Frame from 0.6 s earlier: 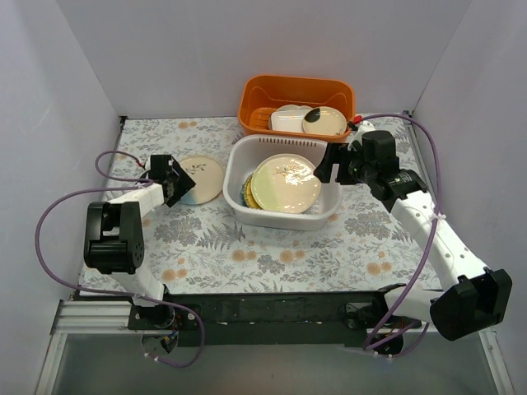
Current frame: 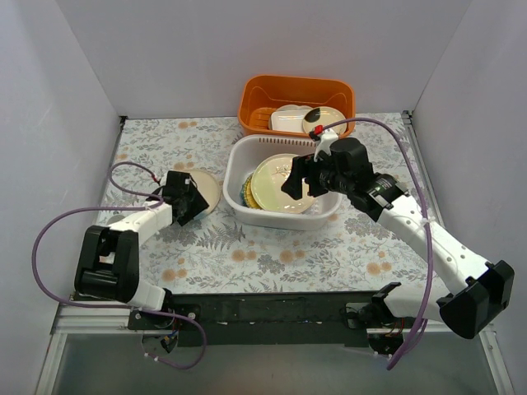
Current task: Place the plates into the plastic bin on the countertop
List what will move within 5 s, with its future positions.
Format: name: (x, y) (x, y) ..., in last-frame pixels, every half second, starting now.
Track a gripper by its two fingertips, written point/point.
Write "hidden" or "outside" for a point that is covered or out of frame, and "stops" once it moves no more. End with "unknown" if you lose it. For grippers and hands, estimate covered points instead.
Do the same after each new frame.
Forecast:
cream and blue plate: (194, 195) (194, 205) (195, 214) (208, 221) (230, 243) (252, 260) stops
white plastic bin: (282, 182) (282, 182) (283, 182) (288, 182) (295, 183) stops
robot's left gripper: (192, 217)/(205, 208) (203, 222)/(218, 213) (218, 229)/(233, 221) (229, 240)/(244, 232) (261, 264)/(279, 260) (267, 284)/(290, 282) (215, 274)/(224, 273) (206, 263)/(207, 263) (213, 248)/(215, 248) (219, 240)/(221, 240) (225, 236)/(226, 235)
robot's right gripper: (283, 186)/(305, 180) (280, 188)/(302, 180) (282, 189)/(303, 181) (283, 207)/(303, 199) (290, 227)/(307, 218) (299, 239)/(318, 232) (296, 259)/(310, 255) (286, 255)/(294, 253) (281, 252)/(288, 250) (290, 265)/(299, 263) (286, 268)/(294, 267)

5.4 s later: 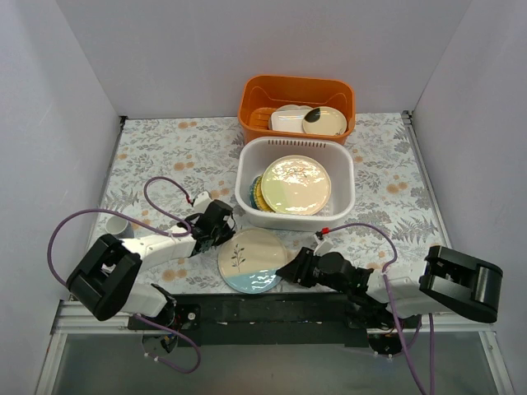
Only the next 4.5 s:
cream and blue plate: (253, 260) (245, 279) (244, 284) (251, 282) (260, 257) (268, 231) (281, 198) (294, 176) (298, 180) (296, 185)
robot's left gripper: (229, 235)/(230, 234) (252, 243)/(253, 243) (244, 247)/(245, 246) (211, 246)/(227, 240) (188, 242)/(216, 228) (184, 234)/(212, 219) (184, 234)/(212, 219) (186, 234)/(214, 221) (193, 233)/(221, 222) (199, 229)/(227, 219)
robot's right gripper: (276, 271)/(283, 274) (264, 275)/(269, 279) (266, 279)/(267, 279) (273, 272)/(275, 272) (272, 258)/(274, 257) (276, 237)/(278, 235) (301, 187)/(303, 186) (324, 161)/(326, 161) (318, 175)/(320, 176) (313, 177)/(331, 180)

